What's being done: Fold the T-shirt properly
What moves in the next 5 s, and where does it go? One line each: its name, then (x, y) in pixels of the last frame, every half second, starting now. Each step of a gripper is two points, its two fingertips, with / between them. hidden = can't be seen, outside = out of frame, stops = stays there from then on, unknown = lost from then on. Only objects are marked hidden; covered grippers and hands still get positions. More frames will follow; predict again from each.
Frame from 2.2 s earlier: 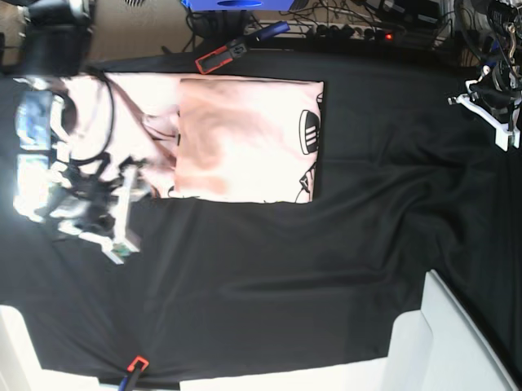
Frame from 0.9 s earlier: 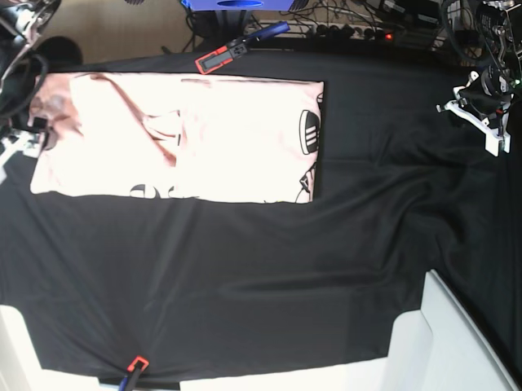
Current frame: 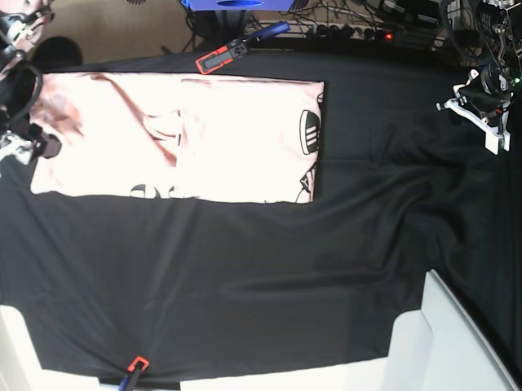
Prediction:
pink printed T-shirt: (178, 137) (178, 137) (177, 138) (139, 148) (150, 149) (164, 150) (184, 149) (193, 149) stops
robot's right gripper: (60, 145)/(35, 128) (76, 137)/(54, 127) (75, 132)/(72, 131) (34, 159)/(31, 158) (45, 184)/(42, 183) (87, 183)/(83, 182) (146, 164)/(141, 162) (182, 161)/(176, 160) (205, 152)/(199, 152) (232, 145)/(227, 146) (217, 149)/(212, 150)

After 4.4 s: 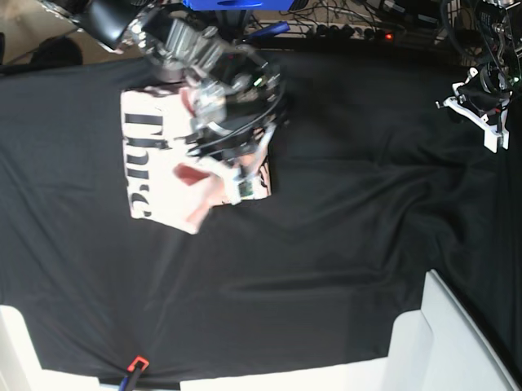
robot's left gripper: (450, 114)/(449, 114) (449, 114)/(449, 114) (449, 114)/(449, 114) (450, 114)/(449, 114) (449, 116)/(449, 116) (448, 103)/(448, 103) (433, 120)/(432, 120) (359, 146)/(322, 136) (313, 155)/(277, 146) (269, 157)/(238, 153) (247, 152)/(222, 151)
robot's right gripper: (219, 155)/(213, 156) (218, 149)/(213, 151) (246, 143)/(226, 149) (252, 180)/(228, 186) (219, 147)/(208, 148) (252, 114)/(212, 128) (199, 174)/(153, 178) (142, 166)/(99, 166) (116, 171)/(74, 168) stops

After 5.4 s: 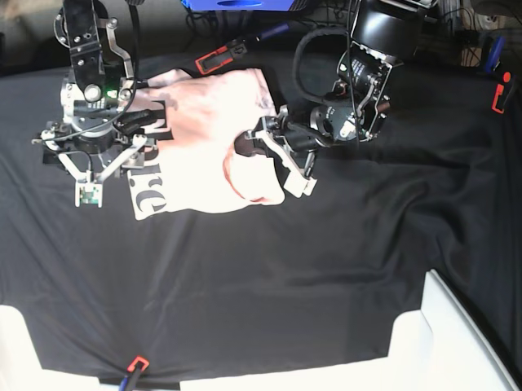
pink printed T-shirt: (201, 144) (237, 160) (223, 153) (231, 154) (234, 155) (234, 155) (234, 155) (232, 153) (229, 152) (218, 151) (204, 151)
robot's left gripper: (239, 143)/(238, 143) (290, 185)/(288, 185) (255, 161)/(253, 161) (298, 164)/(283, 161) (360, 179)/(340, 177) (403, 163)/(384, 165) stops
robot's right gripper: (116, 171)/(75, 167) (116, 167)/(75, 164) (117, 167)/(75, 164) (142, 154)/(100, 160) (187, 143)/(141, 158) (188, 147)/(145, 161) (184, 143)/(149, 156) (181, 142)/(160, 151) (165, 140)/(158, 143) (127, 150)/(123, 151) (113, 153)/(109, 154)

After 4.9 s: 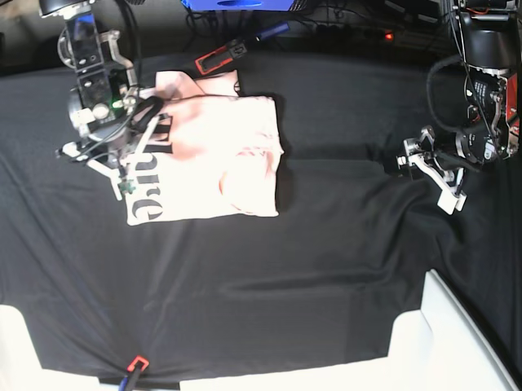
pink printed T-shirt: (204, 151) (204, 151) (204, 151) (195, 151) (184, 150) (180, 149) stops
robot's left gripper: (404, 162)/(385, 164) (404, 162)/(385, 164) (404, 162)/(385, 164) (405, 161)/(386, 163) (404, 162)/(385, 165) (404, 162)/(385, 165) (356, 147)/(337, 150) (301, 162)/(281, 164) (265, 142)/(243, 147) (238, 149)/(214, 156) (208, 146)/(182, 149)
robot's right gripper: (120, 151)/(116, 152) (106, 157)/(102, 158) (153, 155)/(124, 166) (141, 149)/(135, 151) (104, 153)/(103, 154) (105, 142)/(103, 143) (94, 182)/(81, 185) (97, 170)/(84, 173) stops

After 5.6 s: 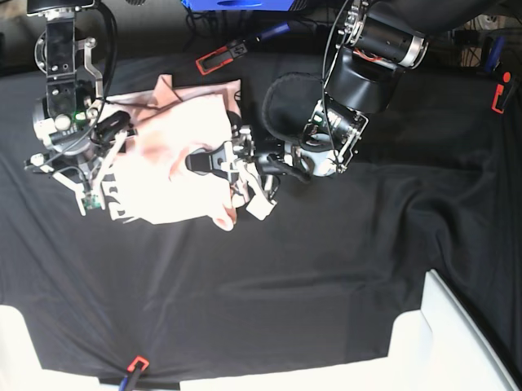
pink printed T-shirt: (174, 154) (222, 167) (256, 188) (271, 207) (254, 210) (233, 214) (221, 208) (217, 196) (211, 193) (225, 190) (229, 199)
robot's left gripper: (202, 152)/(192, 155) (227, 155)/(224, 155) (301, 215)/(297, 215) (310, 214)/(306, 212) (291, 224)/(288, 220) (270, 256)/(267, 251) (234, 248)/(234, 242) (213, 230)/(213, 224) (212, 231)/(213, 225) (227, 227)/(226, 221) (234, 243)/(233, 226)

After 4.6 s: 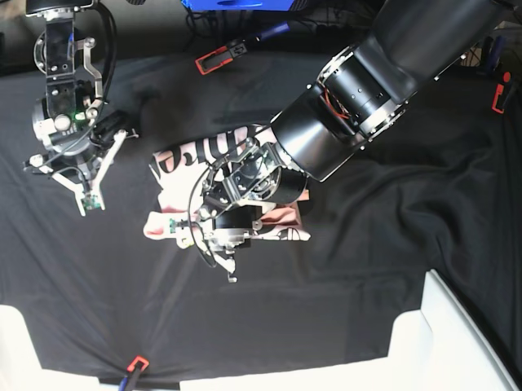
pink printed T-shirt: (228, 189) (229, 202) (229, 207) (229, 207) (229, 207) (229, 207) (229, 207) (227, 209) (224, 212) stops
robot's left gripper: (235, 230)/(234, 224) (237, 259)/(237, 232) (243, 314)/(238, 279) (288, 207)/(288, 207) (271, 171)/(271, 171) (298, 162)/(298, 162) (299, 159)/(299, 158) (287, 179)/(287, 179) (296, 217)/(296, 217) (312, 208)/(312, 208) (287, 210)/(287, 210)
robot's right gripper: (94, 165)/(81, 169) (95, 164)/(82, 168) (98, 161)/(85, 164) (103, 157)/(91, 160) (164, 168)/(161, 169) (134, 174)/(133, 175) (145, 170)/(145, 171) (171, 143)/(171, 143) (153, 149)/(152, 149) (144, 181)/(144, 182) (162, 170)/(161, 170)

